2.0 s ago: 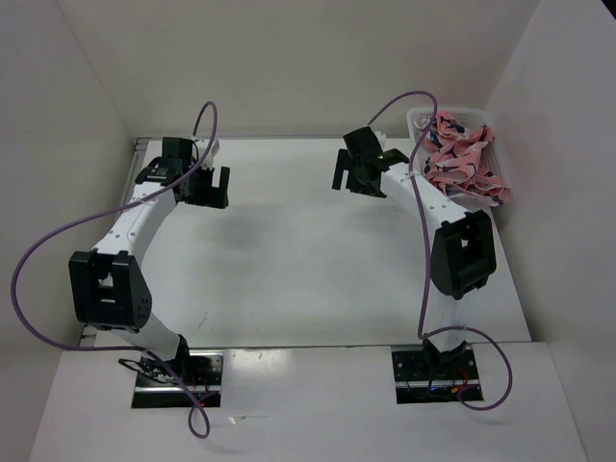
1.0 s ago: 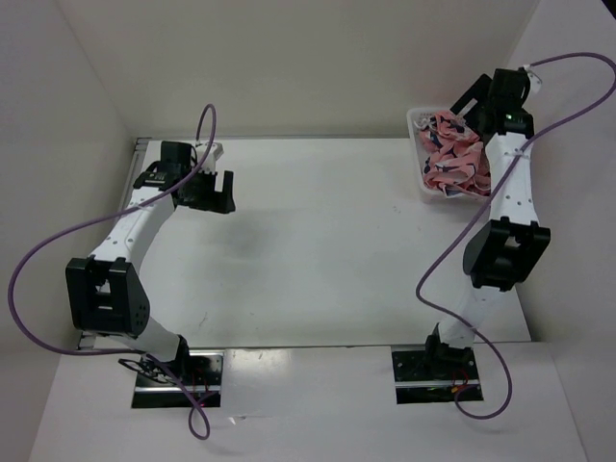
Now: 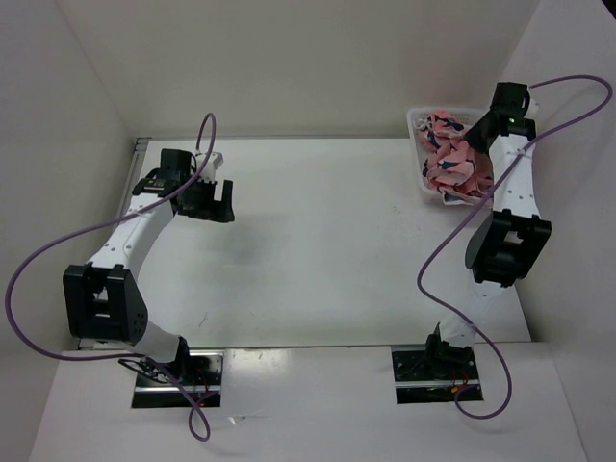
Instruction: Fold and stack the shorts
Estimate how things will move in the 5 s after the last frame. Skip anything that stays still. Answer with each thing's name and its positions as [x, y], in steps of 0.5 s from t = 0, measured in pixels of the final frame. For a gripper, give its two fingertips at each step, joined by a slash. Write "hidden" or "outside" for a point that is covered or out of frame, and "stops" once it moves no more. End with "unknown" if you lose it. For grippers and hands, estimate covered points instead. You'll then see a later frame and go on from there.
pink shark-print shorts: [455, 160] [448, 140] [358, 181] [294, 222] [282, 251] [282, 251] [282, 251] [282, 251] [282, 251] [276, 246] [287, 223]
robot's left gripper: [206, 214]/[233, 218] [205, 210]/[232, 215] [177, 192]/[206, 194] [177, 179]/[205, 182] [203, 212]/[229, 218] [221, 227]/[245, 235] [253, 236]/[272, 250] [242, 258]/[260, 272] [233, 266]/[252, 281] [232, 263]/[252, 279] [224, 206]/[249, 219]
robot's right gripper: [471, 144]/[471, 144] [429, 48]/[429, 48] [350, 53]/[350, 53] [294, 110]/[319, 118] [307, 135]/[338, 142] [371, 172]/[405, 181] [315, 246]/[340, 248] [292, 276]/[317, 274] [290, 284]/[306, 282] [289, 250]/[289, 250] [283, 182]/[283, 182]

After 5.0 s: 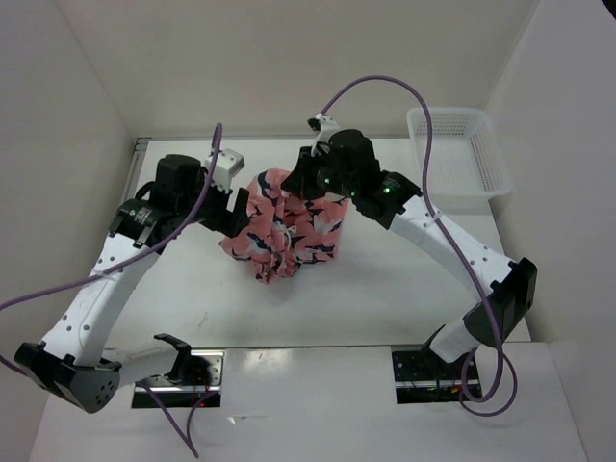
pink shark-print shorts: [287, 223] [304, 206] [300, 210] [298, 211] [298, 211] [298, 211] [298, 211] [295, 208] [289, 200] stops
robot's left gripper: [224, 208]/[249, 222] [230, 224]/[253, 237] [210, 192]/[238, 204] [228, 163]/[256, 172] [241, 144]/[263, 150] [247, 161]/[264, 165] [261, 166]/[261, 166] [257, 158]/[257, 158] [246, 134]/[246, 134] [253, 138]/[253, 138] [254, 138]/[254, 138]
robot's right gripper: [282, 185]/[282, 185] [290, 160]/[290, 160] [243, 165]/[271, 164] [335, 151]/[357, 157] [356, 173]/[378, 180] [360, 171]/[382, 178] [366, 174]/[388, 182] [362, 190]/[386, 199] [367, 190]/[392, 196] [351, 172]/[373, 174] [361, 175]/[368, 176]

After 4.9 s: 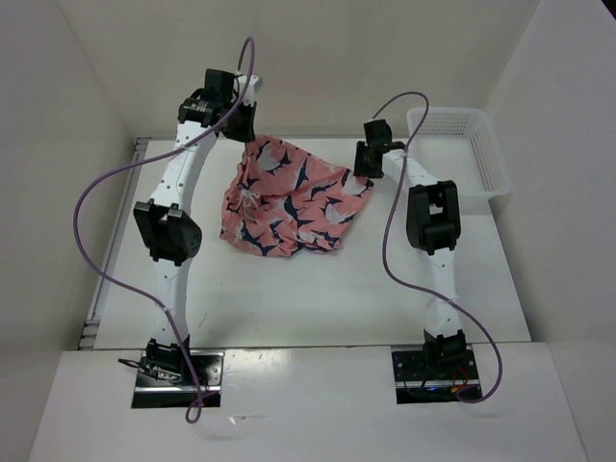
pink shark-print shorts: [290, 200] [290, 199] [290, 199] [294, 188] [296, 114] [305, 129] [230, 259] stops
robot's left gripper: [254, 138]/[254, 138] [253, 136]/[253, 136] [253, 135]/[253, 135] [250, 125]/[250, 125] [200, 38]/[200, 38] [133, 50]/[133, 50] [197, 107]/[197, 107] [224, 128]/[224, 128] stops
robot's right gripper: [358, 175]/[368, 176] [357, 178]/[368, 179] [359, 180]/[365, 181] [372, 171]/[372, 171] [430, 58]/[430, 58] [515, 36]/[515, 36] [474, 77]/[474, 77] [321, 181]/[353, 180] [239, 288]/[268, 272] [233, 294]/[257, 283] [231, 294]/[249, 286]

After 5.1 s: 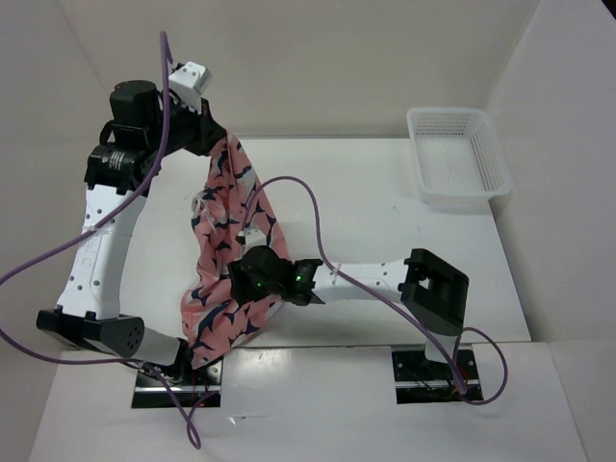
pink shark-print shorts: [234, 258] [234, 258] [234, 258] [234, 258] [239, 255] [274, 228] [302, 137] [298, 181] [312, 216] [310, 229] [315, 216]
robot's left gripper: [226, 130]/[226, 130] [226, 131]/[226, 131] [226, 131]/[226, 131] [226, 132]/[226, 132] [226, 132]/[226, 132] [211, 94]/[211, 94] [112, 57]/[112, 57] [165, 68]/[165, 68] [237, 146]/[237, 146] [245, 137]/[245, 137] [254, 124]/[254, 124]
robot's right gripper: [232, 293]/[249, 285] [230, 305]/[244, 297] [232, 305]/[254, 294] [243, 300]/[251, 296] [267, 279]/[267, 279] [368, 170]/[368, 170] [474, 87]/[474, 87] [463, 99]/[463, 99] [416, 132]/[416, 132] [388, 152]/[388, 152] [391, 145]/[391, 145]

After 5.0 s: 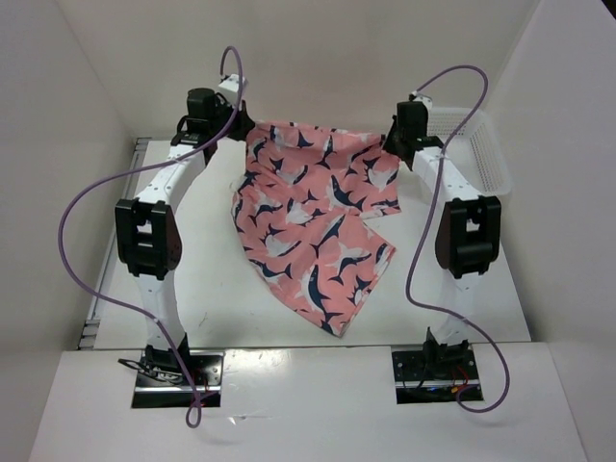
pink shark-print shorts: [315, 216] [315, 227] [309, 244] [298, 258] [292, 266] [288, 277] [287, 279] [287, 279] [289, 279] [323, 275] [323, 275]
robot's left gripper: [254, 124]/[254, 124] [257, 141]/[257, 141] [253, 151]/[253, 151] [236, 175]/[236, 175] [225, 189]/[225, 189] [207, 222]/[222, 225] [198, 203]/[212, 206] [213, 245]/[226, 246] [219, 260]/[226, 259] [218, 252]/[226, 252] [210, 239]/[228, 239]
robot's right gripper: [391, 145]/[391, 145] [381, 163]/[381, 163] [339, 233]/[339, 233] [320, 281]/[320, 281] [311, 301]/[311, 301] [300, 337]/[320, 311] [331, 263]/[339, 263] [332, 261]/[355, 264] [352, 252]/[352, 252] [379, 220]/[389, 225] [386, 224]/[388, 225]

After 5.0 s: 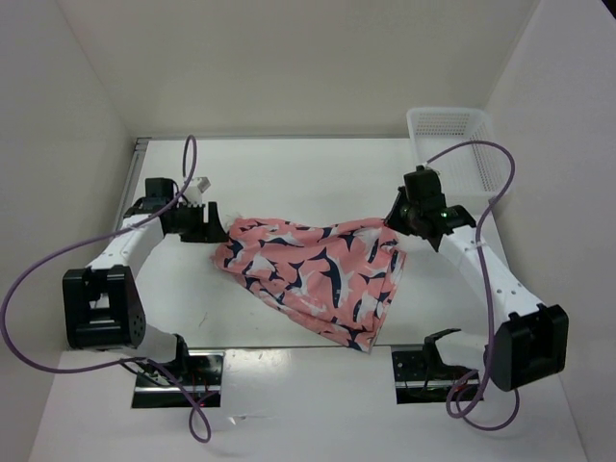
pink shark-print shorts: [323, 275] [323, 275] [289, 257] [278, 251] [276, 249] [276, 250] [276, 255] [278, 262] [278, 262] [269, 247] [259, 229]
robot's left gripper: [210, 238]/[228, 239] [227, 241]/[238, 242] [210, 231]/[210, 231] [189, 226]/[189, 226] [189, 226]/[189, 226] [190, 227]/[190, 227] [190, 230]/[190, 230] [190, 230]/[190, 230] [191, 230]/[191, 230] [184, 227]/[184, 227] [164, 204]/[184, 200]
robot's right gripper: [386, 222]/[389, 223] [367, 262]/[391, 280] [366, 258]/[377, 266] [319, 280]/[331, 282] [324, 282]/[338, 284] [336, 284]/[336, 284] [340, 308]/[340, 308] [331, 291]/[357, 297] [345, 271]/[357, 277] [339, 259]/[339, 259] [322, 209]/[349, 217]

